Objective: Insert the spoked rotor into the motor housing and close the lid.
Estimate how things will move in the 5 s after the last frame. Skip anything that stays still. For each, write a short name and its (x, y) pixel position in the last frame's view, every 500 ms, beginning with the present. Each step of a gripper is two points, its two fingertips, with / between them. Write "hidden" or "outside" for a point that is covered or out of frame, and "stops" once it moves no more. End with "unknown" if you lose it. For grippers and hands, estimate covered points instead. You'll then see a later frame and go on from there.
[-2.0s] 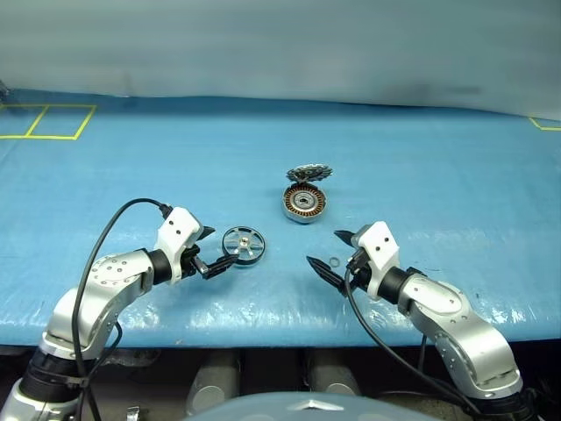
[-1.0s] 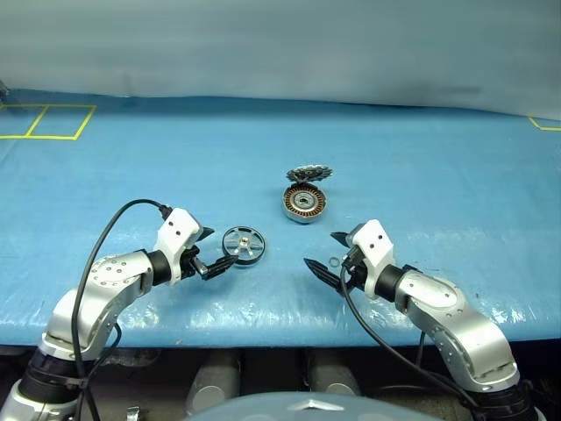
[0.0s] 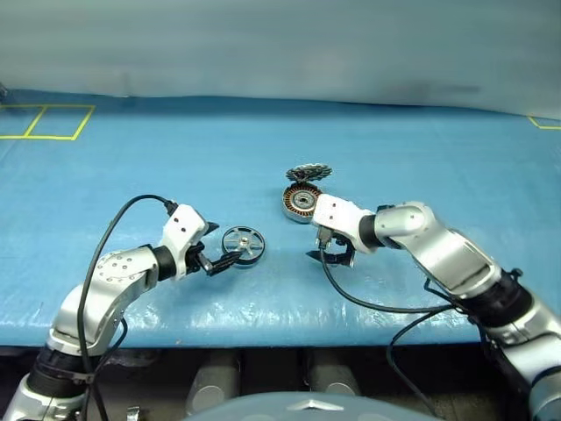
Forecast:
round motor housing: (304, 203) (304, 203) (304, 203) (303, 203) (300, 210) (298, 228) (291, 243) stops
silver motor lid: (309, 173) (309, 173) (309, 173) (306, 173) (303, 182) (302, 202) (296, 216) (290, 215) stops
left gripper: (220, 225)/(243, 253) (226, 228)/(248, 256) (226, 229)/(248, 256) (228, 228)/(251, 256) (230, 229)/(253, 257) (230, 231)/(252, 260) (231, 232)/(252, 261) (231, 232)/(252, 261) (231, 232)/(252, 261) (227, 227)/(251, 255) (226, 235)/(248, 267)
right gripper: (318, 219)/(306, 253) (306, 192)/(299, 226) (301, 191)/(294, 226) (303, 192)/(296, 225) (302, 197)/(295, 228) (300, 215)/(292, 247) (295, 231)/(287, 266) (295, 232)/(283, 280) (301, 228)/(282, 275) (328, 242)/(306, 273) (346, 243)/(316, 259)

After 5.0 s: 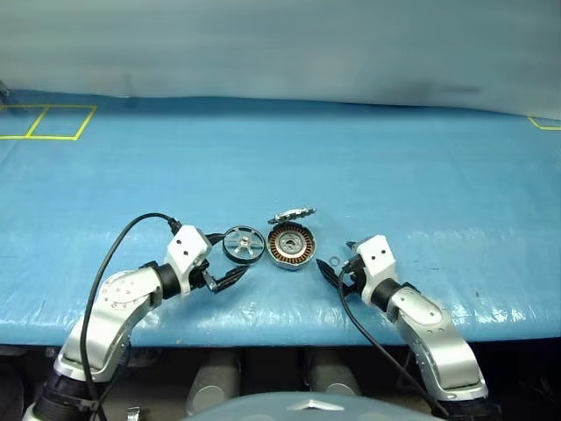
small metal washer: (334, 261) (334, 261) (332, 254) (329, 226) (290, 236) (288, 239) stops
left gripper: (226, 235)/(248, 267) (225, 237)/(250, 268) (229, 249)/(254, 277) (225, 241)/(252, 268) stops
right gripper: (346, 243)/(316, 259) (345, 250)/(318, 262) (337, 249)/(327, 253) (334, 222)/(323, 227) (295, 231)/(288, 237) (292, 235)/(284, 241) (292, 236)/(285, 241) (291, 236)/(283, 241) (294, 233)/(278, 244) (298, 230)/(273, 247) (291, 239)/(286, 245)

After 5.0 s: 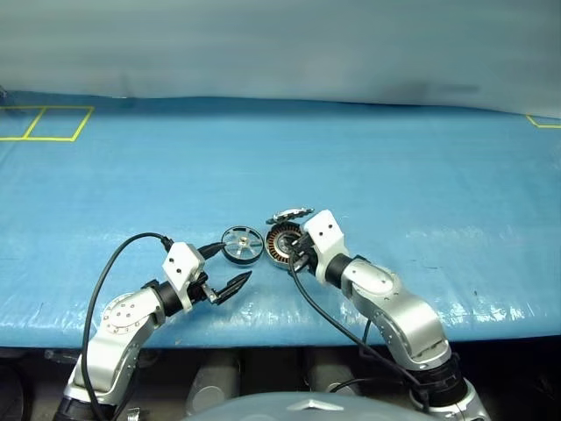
left gripper: (226, 243)/(252, 271) (226, 243)/(252, 272) (226, 244)/(252, 272) (227, 245)/(252, 273) (227, 244)/(253, 272) (227, 241)/(254, 269) (229, 230)/(255, 259) (228, 215)/(248, 246) (228, 211)/(237, 244) (237, 216)/(239, 247) (243, 225)/(243, 257)
right gripper: (291, 239)/(286, 245) (290, 240)/(285, 244) (294, 239)/(290, 242) (293, 239)/(288, 243) (292, 238)/(288, 242) (292, 238)/(288, 243) (292, 239)/(288, 243) (296, 243)/(293, 247) (305, 253)/(302, 256) (313, 256)/(310, 259) (315, 256)/(313, 259)

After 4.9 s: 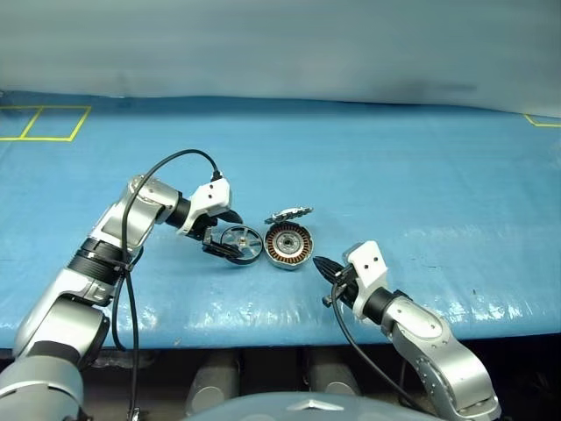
spoked rotor: (242, 245) (242, 245) (242, 245) (242, 245) (242, 245) (241, 245) (238, 248) (232, 250) (252, 259) (279, 250) (287, 241)
left gripper: (243, 223)/(244, 255) (243, 232)/(241, 264) (245, 229)/(248, 260) (245, 229)/(250, 253) (245, 230)/(250, 250) (243, 231)/(248, 251) (241, 234)/(246, 257) (232, 240)/(236, 257) (252, 247)/(252, 265) (279, 240)/(280, 257) (286, 230)/(288, 247)

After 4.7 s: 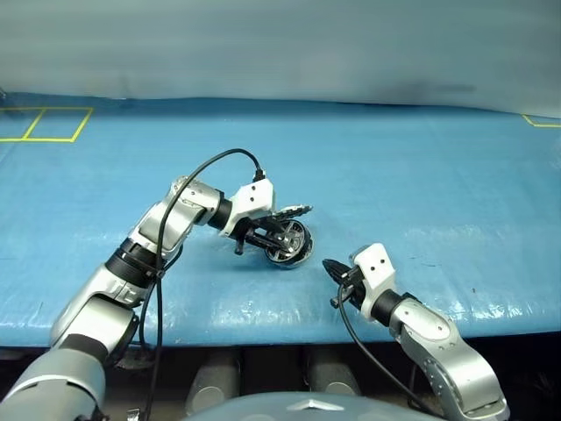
silver motor lid: (289, 213) (290, 213) (290, 212) (289, 212) (290, 212) (294, 212) (293, 214) (293, 214) (292, 218) (287, 233) (284, 241)
left gripper: (286, 231)/(288, 248) (286, 230)/(288, 247) (285, 229)/(287, 246) (283, 228)/(285, 245) (282, 226)/(281, 251) (282, 225)/(276, 261) (275, 251)/(277, 258) (280, 261)/(281, 265) (267, 259)/(270, 261) (265, 269)/(268, 271) (264, 269)/(267, 271)
right gripper: (325, 259)/(323, 261) (324, 258)/(322, 260) (323, 257)/(321, 260) (323, 257)/(321, 260) (323, 257)/(321, 259) (323, 256)/(321, 259) (328, 242)/(325, 245) (330, 182)/(326, 185) (297, 190)/(295, 194) (286, 215)/(282, 219) (281, 228)/(275, 233)

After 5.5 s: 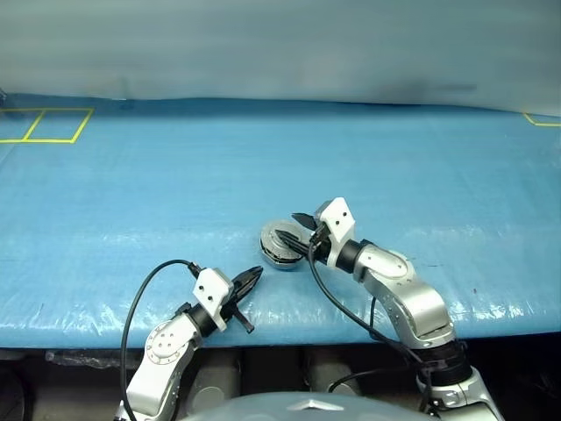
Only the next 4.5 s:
left gripper: (260, 267)/(263, 268) (257, 262)/(259, 264) (255, 259)/(258, 261) (255, 258)/(258, 260) (255, 258)/(258, 260) (253, 254)/(255, 256) (249, 236)/(251, 239) (254, 221)/(256, 224) (262, 224)/(263, 227) (270, 227)/(271, 230)
right gripper: (292, 214)/(274, 230) (293, 216)/(268, 239) (290, 222)/(270, 241) (288, 222)/(268, 240) (286, 222)/(265, 240) (285, 222)/(263, 240) (286, 222)/(264, 240) (290, 225)/(267, 243) (300, 231)/(275, 251) (311, 238)/(283, 259)

